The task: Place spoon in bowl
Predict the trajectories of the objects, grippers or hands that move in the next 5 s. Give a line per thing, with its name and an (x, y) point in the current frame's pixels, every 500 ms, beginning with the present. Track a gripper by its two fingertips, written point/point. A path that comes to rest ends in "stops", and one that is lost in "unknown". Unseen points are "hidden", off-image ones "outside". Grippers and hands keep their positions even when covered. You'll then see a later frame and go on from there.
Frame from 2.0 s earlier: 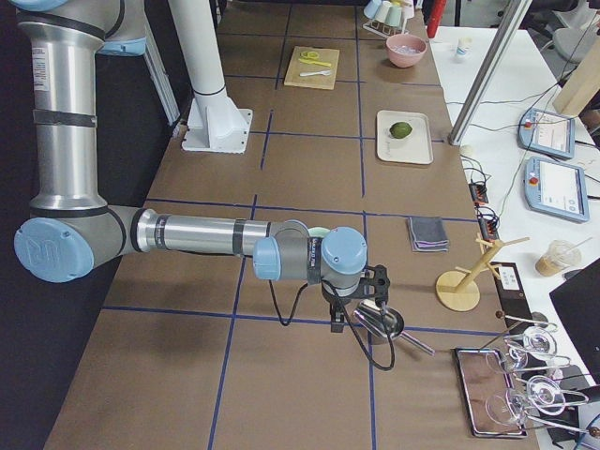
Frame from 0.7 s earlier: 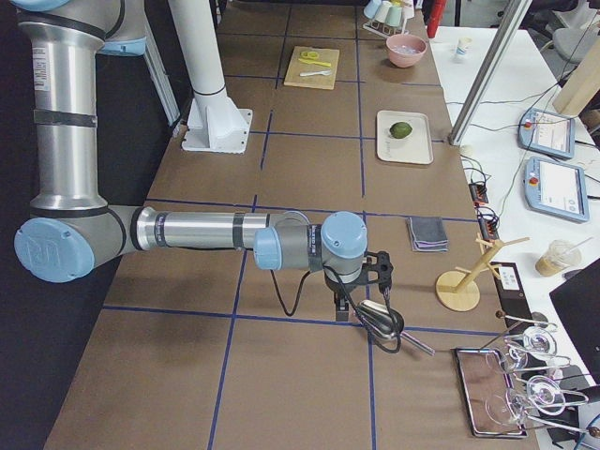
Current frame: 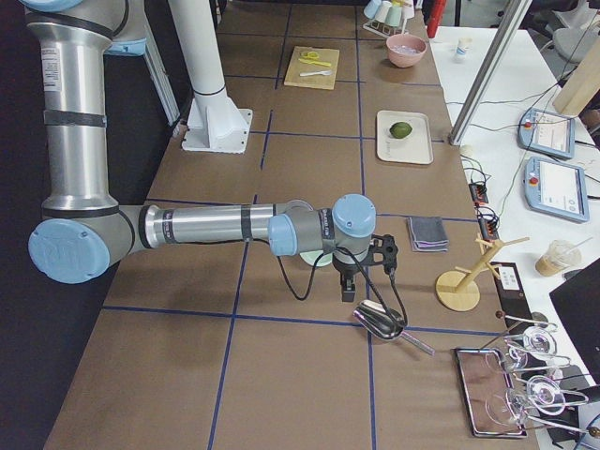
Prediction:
light green bowl: (318, 247) (318, 247) (318, 247) (318, 247) (318, 247) (321, 221) (326, 172) (320, 127) (318, 118) (316, 123) (315, 127)
robot's right gripper: (345, 264)/(346, 296) (339, 247)/(336, 276) (327, 241)/(325, 268) (318, 251)/(316, 276) (317, 257)/(316, 273) (318, 250)/(318, 251) (323, 184)/(322, 185) (317, 131)/(317, 132) (310, 129)/(310, 130) (311, 133)/(311, 134) (313, 128)/(310, 136)

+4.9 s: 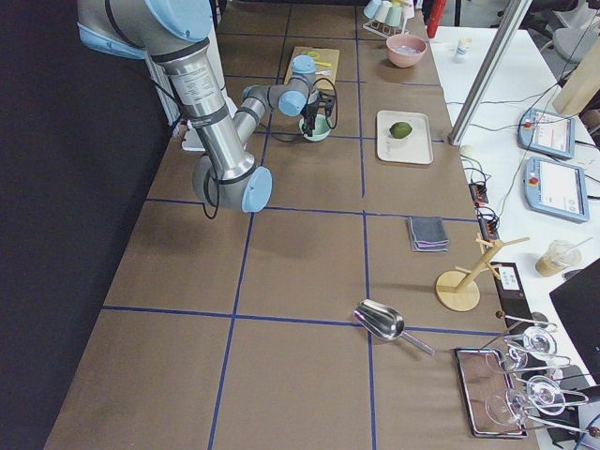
robot's left gripper: outside outside/(345, 1) (351, 4)/(348, 11) (340, 20)/(339, 29) (327, 48)/(328, 58) (321, 62)/(322, 72) (318, 66)/(319, 75) (317, 68)/(318, 77) stops
robot's right gripper: (312, 130)/(310, 135) (316, 117)/(311, 133) (325, 114)/(319, 131) (336, 135)/(334, 154) (347, 169)/(350, 190) (350, 186)/(355, 210) stops

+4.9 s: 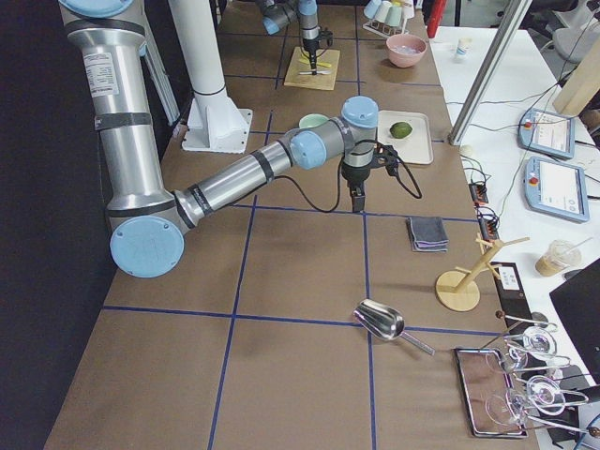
white plastic spoon: (316, 73) (314, 66) (311, 78) (309, 93) (312, 112) (309, 119) (307, 126) stops
robot's left gripper: (316, 73)/(316, 74) (312, 67)/(312, 69) (312, 72)/(312, 74) (307, 99)/(308, 101) (310, 113)/(311, 115) (308, 115)/(308, 117) (305, 113)/(306, 119) (305, 105)/(307, 117) (317, 75)/(318, 87) (336, 44)/(335, 55) (346, 22)/(343, 31)
robot's right gripper: (351, 187)/(356, 211) (350, 187)/(355, 211) (350, 188)/(355, 212) (350, 188)/(354, 212) (350, 188)/(354, 212) (350, 188)/(354, 212) (349, 188)/(354, 212) (349, 189)/(354, 212) (343, 204)/(349, 230) (336, 250)/(343, 280) (328, 274)/(332, 307)

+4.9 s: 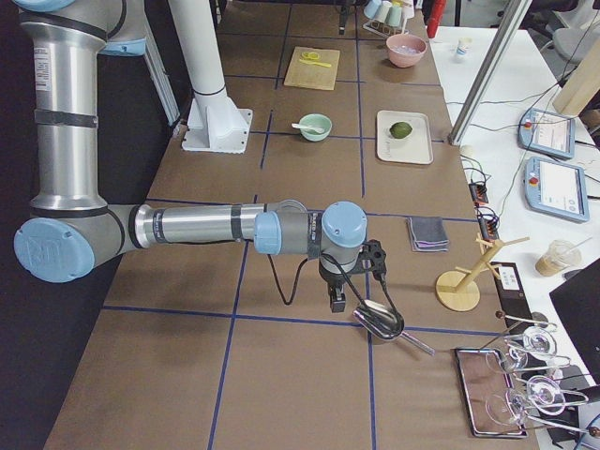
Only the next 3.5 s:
robot's left gripper: (345, 26)/(342, 36) (352, 4)/(349, 12) outside outside stops
robot's right gripper: (330, 271)/(335, 304) (327, 280)/(331, 313) stops

